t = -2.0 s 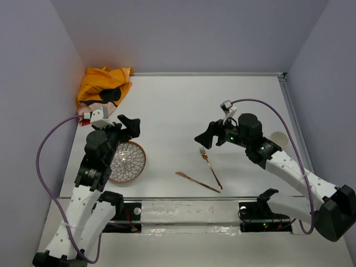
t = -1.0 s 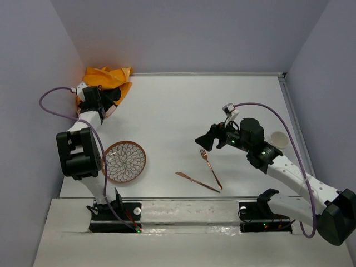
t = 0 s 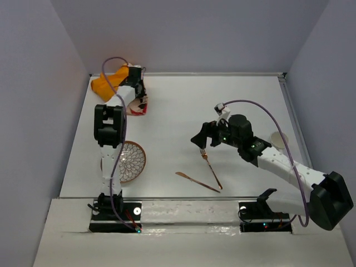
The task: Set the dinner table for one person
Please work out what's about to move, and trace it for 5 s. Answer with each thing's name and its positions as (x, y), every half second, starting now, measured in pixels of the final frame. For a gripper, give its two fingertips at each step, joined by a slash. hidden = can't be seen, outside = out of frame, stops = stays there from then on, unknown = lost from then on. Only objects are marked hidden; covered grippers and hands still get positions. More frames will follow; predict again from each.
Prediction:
orange Mickey Mouse placemat: (121, 91) (165, 99) (164, 102) (164, 102) (164, 102) (165, 102) (170, 103) (173, 102) (169, 102) (168, 105) (174, 108)
robot's left gripper: (140, 95)/(140, 95) (171, 101)/(171, 101) (154, 105)/(164, 103) (144, 131)/(153, 127) (141, 128)/(149, 124) (138, 128)/(146, 124) (150, 129)/(157, 126) (156, 120)/(156, 120) (146, 28)/(146, 28) (131, 107)/(148, 103) (136, 110)/(140, 109)
robot's right gripper: (191, 139)/(202, 134) (209, 111)/(222, 112) (202, 109)/(204, 110) (187, 99)/(193, 101) (184, 99)/(187, 100) (187, 101)/(187, 101) (198, 80)/(198, 80) (201, 84)/(201, 84) (227, 59)/(227, 59) (224, 107)/(224, 107) (227, 104)/(227, 104)

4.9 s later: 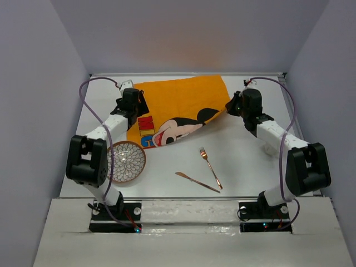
orange Mickey Mouse placemat: (174, 108) (174, 108) (175, 107) (176, 107) (176, 107) (176, 107) (176, 107) (178, 103) (181, 100) (184, 98) (184, 98)
robot's left gripper: (132, 111)/(143, 108) (140, 111)/(144, 110) (154, 87)/(156, 86) (140, 80)/(150, 78) (138, 60)/(154, 58) (124, 125)/(138, 119) (129, 129)/(140, 124) (138, 114)/(138, 114) (137, 104)/(145, 100) (125, 129)/(134, 122) (129, 124)/(131, 123)
robot's right gripper: (227, 104)/(227, 104) (227, 103)/(227, 103) (228, 102)/(228, 102) (223, 103)/(223, 103) (221, 103)/(221, 103) (220, 101)/(220, 101) (219, 101)/(219, 101) (220, 101)/(220, 101) (222, 103)/(222, 103) stops

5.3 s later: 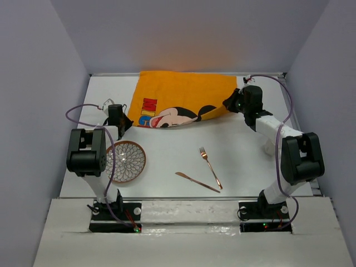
orange Mickey Mouse placemat: (184, 98) (180, 99) (180, 100) (189, 79) (192, 70) (192, 98) (191, 111) (192, 115) (192, 116) stops
robot's left gripper: (129, 122)/(129, 122) (118, 91)/(118, 91) (113, 73)/(113, 73) (121, 37)/(121, 37) (126, 54)/(126, 54) (140, 125)/(140, 125) (139, 129)/(139, 129) (138, 138)/(138, 138) (137, 141)/(139, 140) (131, 137)/(142, 130) (108, 101)/(125, 99)
robot's right gripper: (223, 102)/(223, 102) (227, 97)/(227, 97) (250, 67)/(250, 67) (251, 43)/(251, 43) (259, 48)/(259, 48) (242, 122)/(242, 122) (241, 134)/(241, 134) (243, 141)/(243, 141) (245, 141)/(245, 141) (241, 131)/(248, 136) (179, 141)/(189, 139)

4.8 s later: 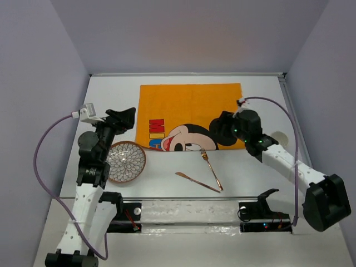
flower-patterned plate: (123, 162) (123, 162) (125, 156) (133, 133) (189, 93) (188, 109) (189, 116) stops
robot's left gripper: (119, 112)/(133, 108) (97, 103)/(117, 101) (95, 108)/(116, 105) (76, 115)/(97, 108) (91, 111)/(112, 107) (95, 110)/(115, 107) (96, 110)/(116, 107) (96, 110)/(117, 107) (96, 110)/(117, 107) (106, 110)/(126, 110) (115, 112)/(134, 114)
robot's right gripper: (210, 126)/(221, 127) (147, 150)/(156, 149) (138, 162)/(138, 162) (136, 148)/(136, 148) (203, 99)/(203, 99) (202, 113)/(202, 113) (204, 118)/(204, 118) (205, 119)/(205, 119) (204, 105)/(215, 111) (259, 103)/(267, 107) (268, 132)/(276, 137)

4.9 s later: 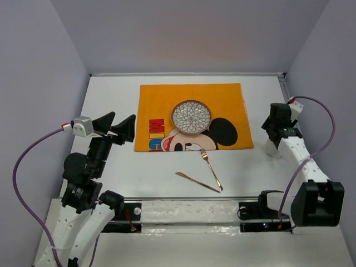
white mug: (276, 144) (274, 144) (241, 85) (235, 86) stops
copper fork: (211, 168) (211, 168) (211, 168) (211, 168) (211, 168) (211, 168) (211, 168) (211, 168) (201, 159) (180, 135) (159, 112)
robot's left gripper: (115, 111)/(134, 114) (114, 112)/(134, 115) (111, 111)/(131, 113) (110, 111)/(130, 112) stops
robot's right gripper: (270, 125)/(279, 131) (270, 133)/(271, 134) (236, 78)/(237, 78) (228, 83)/(228, 83) (225, 85)/(230, 84) (222, 84)/(235, 83) (202, 147)/(205, 147) (209, 169)/(215, 168) (208, 167)/(208, 167) (209, 152)/(209, 152) (160, 111)/(160, 111)

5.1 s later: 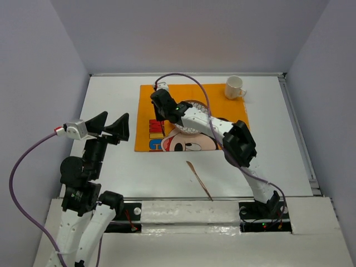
copper knife: (199, 180) (200, 180) (200, 180) (201, 180) (201, 180) (201, 180) (201, 180) (201, 180) (201, 180) (201, 181) (204, 158)
robot's right gripper: (159, 114)/(159, 114) (161, 113)/(161, 113) (160, 115)/(160, 115) (162, 116)/(162, 116) (162, 118)/(163, 118) (160, 112)/(162, 111) (199, 172)/(202, 171) (205, 183)/(208, 182) (201, 179)/(204, 178) (202, 182)/(202, 182) (204, 164)/(204, 164)

